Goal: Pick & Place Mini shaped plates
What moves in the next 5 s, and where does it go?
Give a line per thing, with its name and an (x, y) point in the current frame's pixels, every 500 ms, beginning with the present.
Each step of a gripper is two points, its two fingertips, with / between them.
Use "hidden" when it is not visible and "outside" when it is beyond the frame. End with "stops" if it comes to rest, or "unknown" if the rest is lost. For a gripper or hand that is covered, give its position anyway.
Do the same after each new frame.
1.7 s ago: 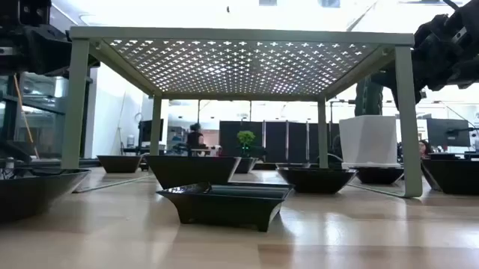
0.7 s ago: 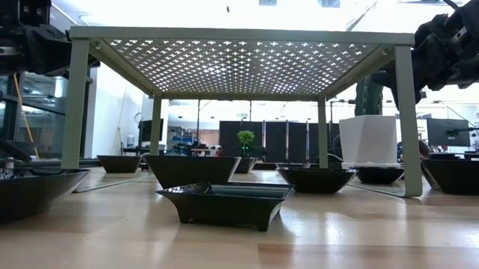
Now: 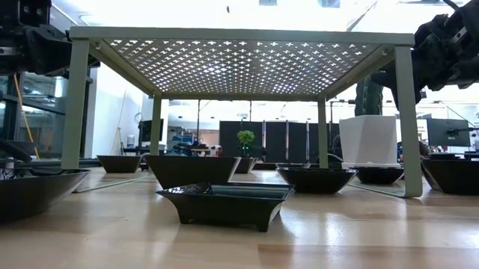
robot's right gripper: (378, 70)/(371, 79) (376, 59)/(369, 68) (369, 48)/(365, 59) (348, 30)/(350, 37) (307, 39)/(313, 43) (285, 80)/(290, 84) (292, 123)/(298, 126) (298, 124)/(301, 126) (304, 134)/(309, 136) (298, 137)/(310, 141) (295, 149)/(308, 152)

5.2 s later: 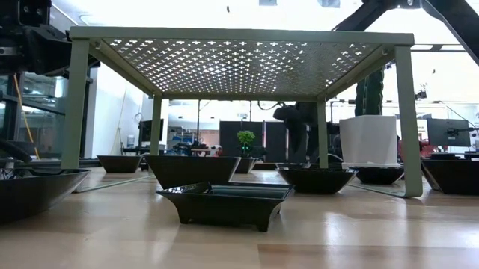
robot's right gripper: (296, 153)/(309, 156) (298, 161)/(310, 163) (299, 161)/(311, 163) (296, 163)/(308, 165) (297, 170)/(308, 172) (301, 171)/(307, 172) (301, 161)/(302, 162) (298, 160)/(303, 161) (296, 163)/(306, 165) (299, 168)/(306, 169) (301, 168)/(302, 168)

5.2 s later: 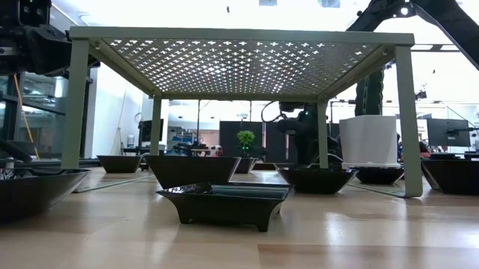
round black mini plate: (291, 169) (287, 153) (292, 109) (303, 83) (306, 68) (304, 63) (301, 60) (298, 56) (295, 58) stops
robot's right gripper: (301, 168)/(301, 168) (298, 148)/(298, 148) (301, 108)/(301, 108) (309, 83)/(309, 83) (312, 75)/(312, 75) (314, 57)/(314, 57) (317, 54)/(317, 54) (316, 53)/(316, 53) (312, 55)/(312, 55) (311, 57)/(311, 58) (311, 62)/(311, 62)

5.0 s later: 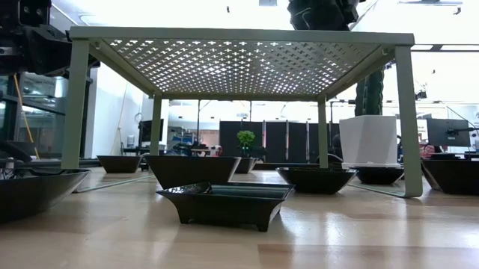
robot's right gripper: (311, 62)/(311, 62) (311, 62)/(314, 66) (307, 60)/(314, 70) (294, 64)/(300, 73) (267, 61)/(272, 68) (268, 88)/(273, 93) (251, 88)/(255, 92) (253, 106)/(255, 108) (249, 125)/(252, 126) (248, 145)/(251, 145) (249, 156)/(251, 156)

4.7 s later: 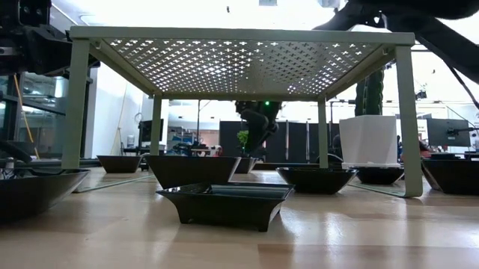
square black mini plate: (241, 165) (241, 165) (241, 165) (241, 165) (241, 165) (241, 165) (241, 165) (241, 165) (240, 165) (237, 164) (235, 157)
robot's right gripper: (248, 150)/(251, 150) (249, 156)/(251, 156) (252, 157)/(256, 157) (247, 142)/(252, 144) (241, 144)/(247, 146) (241, 154)/(247, 155) (241, 158)/(246, 159) (242, 158)/(244, 159) (242, 158)/(243, 158) (242, 158)/(242, 158) (242, 150)/(242, 150)

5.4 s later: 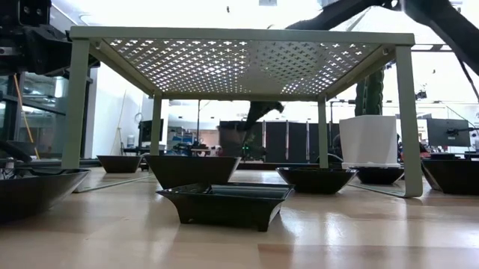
square black mini plate: (233, 135) (246, 75) (242, 48) (233, 39) (223, 32) (223, 42) (224, 54) stops
robot's right gripper: (248, 122)/(248, 122) (260, 70)/(260, 70) (255, 49)/(255, 49) (250, 30)/(250, 30) (231, 37)/(231, 37) (225, 41)/(225, 41) (227, 58)/(227, 58) (228, 57)/(228, 59) (231, 58)/(232, 67) (254, 39)/(254, 50) (322, 64)/(322, 66)

